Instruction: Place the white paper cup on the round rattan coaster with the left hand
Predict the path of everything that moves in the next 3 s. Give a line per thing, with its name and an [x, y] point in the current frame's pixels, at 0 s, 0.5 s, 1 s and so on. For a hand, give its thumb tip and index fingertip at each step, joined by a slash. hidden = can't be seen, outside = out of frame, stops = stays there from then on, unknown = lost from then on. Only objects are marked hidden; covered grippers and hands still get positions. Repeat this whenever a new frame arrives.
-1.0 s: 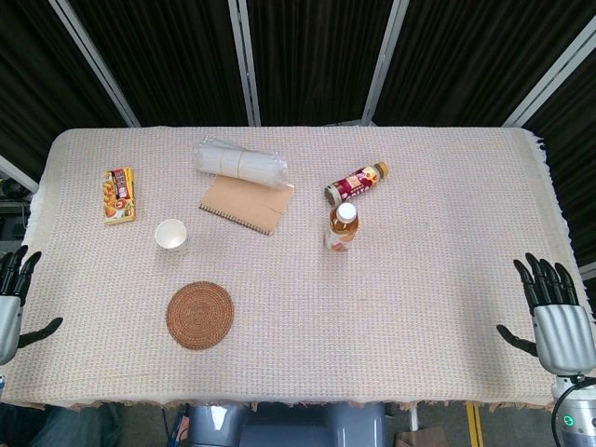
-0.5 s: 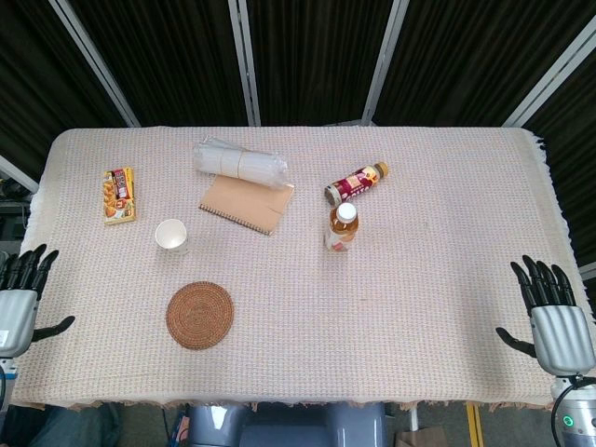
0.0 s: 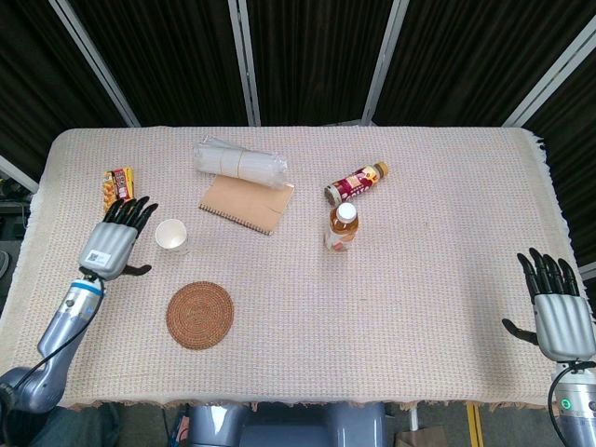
white paper cup: [172, 237] [172, 237] [174, 237] [191, 256] [203, 298] [198, 307] [197, 305]
left robot hand: [150, 267]/[156, 205] [165, 255]/[176, 207] [171, 252]/[177, 214] [189, 271]/[197, 237] [197, 313]/[212, 279] [189, 322]/[207, 283] [172, 317]/[198, 256]
right robot hand: [504, 320]/[519, 254] [515, 318]/[533, 253] [513, 319]/[530, 254] [512, 320]/[529, 254] [514, 319]/[533, 254] stops

